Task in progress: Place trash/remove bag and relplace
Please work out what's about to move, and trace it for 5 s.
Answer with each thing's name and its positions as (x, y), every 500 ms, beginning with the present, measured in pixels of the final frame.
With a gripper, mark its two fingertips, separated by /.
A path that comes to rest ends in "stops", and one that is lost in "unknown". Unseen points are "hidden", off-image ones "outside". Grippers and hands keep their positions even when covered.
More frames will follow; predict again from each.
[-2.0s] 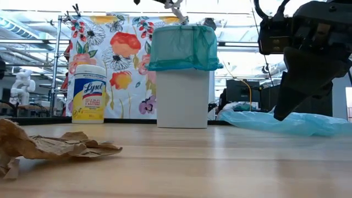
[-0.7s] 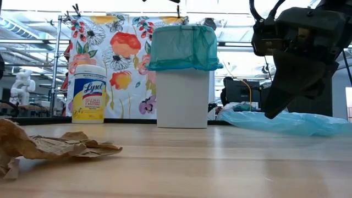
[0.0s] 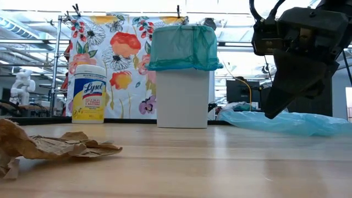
crumpled brown paper: (47, 147) (47, 147) (56, 146) (104, 110) (142, 57) (156, 22) (169, 5) (176, 20) hidden hidden hidden
robot's left gripper: outside (75, 57)/(68, 41) (40, 162)/(12, 168) (83, 131)/(83, 130) (135, 50)/(135, 50) (153, 6)/(153, 6) (165, 5)/(165, 5) (169, 28)/(173, 25) (173, 14)/(177, 9) (167, 5)/outside (134, 35)/(139, 28)
robot's right gripper: (266, 113)/(268, 117) (265, 113)/(267, 116) (268, 114)/(270, 118) (268, 114)/(270, 117) (268, 113)/(269, 117) (268, 113)/(269, 117) (256, 113)/(260, 117) (244, 113)/(250, 117) (250, 111)/(255, 116) (253, 106)/(256, 111) (269, 85)/(270, 90)

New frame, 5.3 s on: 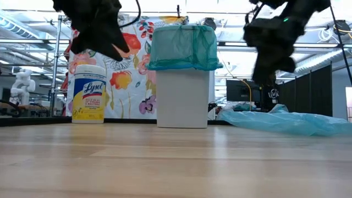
teal drawstring trash bag: (184, 48) (184, 48) (184, 48) (184, 48) (185, 48) (182, 40) (181, 35) stops
robot's left gripper: (122, 59)/(128, 51) (119, 79)/(123, 75) (124, 81)/(128, 76) (124, 83)/(129, 78) (125, 82)/(129, 77) (126, 81)/(130, 77) stops
robot's right gripper: (254, 81)/(257, 85) (225, 68)/(228, 73) (218, 61)/(221, 67) (214, 60)/(215, 61) (216, 38)/(216, 38) (211, 12)/(211, 12) outside (203, 6)/(203, 9) (207, 4)/(207, 13) (211, 4)/(210, 11) (211, 11)/(211, 12)

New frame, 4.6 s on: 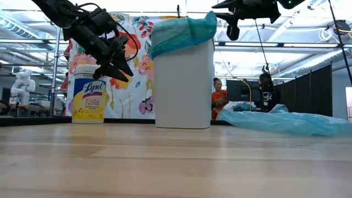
white trash bin: (183, 74) (183, 74) (183, 74) (188, 74) (212, 74) stops
teal drawstring trash bag: (183, 35) (183, 35) (183, 35) (185, 31) (199, 23) stops
robot's left gripper: (128, 81)/(132, 75) (128, 81)/(132, 75) (128, 81)/(132, 75) (129, 79)/(134, 74) (130, 78)/(134, 73) (143, 67)/(146, 60) (169, 60)/(171, 51) (173, 53)/(175, 44) (175, 44)/(176, 35) (177, 45)/(177, 41) (175, 35)/(175, 35)
robot's right gripper: (211, 7)/(211, 12) (210, 12)/(210, 12) (213, 14)/(213, 14) outside outside outside outside outside stops

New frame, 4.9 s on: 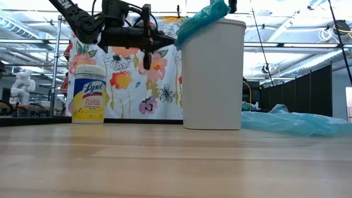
teal drawstring trash bag: (201, 23) (201, 23) (201, 23) (201, 23) (201, 23) (202, 23) (200, 21) (197, 19) (196, 16) stops
robot's left gripper: (176, 40)/(176, 40) (171, 34)/(171, 33) (170, 40)/(170, 33) (170, 44)/(172, 36) (172, 48)/(174, 40) (178, 47)/(180, 39) (177, 41)/(177, 41) (167, 19)/(167, 19) outside outside outside

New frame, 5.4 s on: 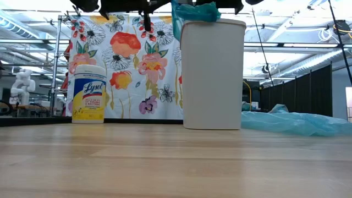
robot's left gripper: outside (173, 2)/outside (171, 5)/outside (172, 5)/outside (174, 0)/outside outside outside outside outside outside (201, 1)/(201, 1)

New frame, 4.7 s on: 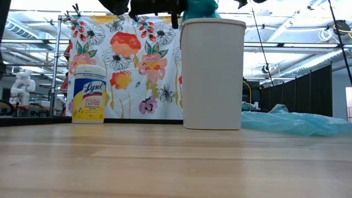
robot's left gripper: outside (201, 2)/(201, 2) (200, 1)/(200, 1) outside outside outside (195, 5)/(195, 5) (195, 10)/(195, 10) stops
robot's right gripper: outside outside outside outside outside outside outside outside/(175, 0) outside outside outside

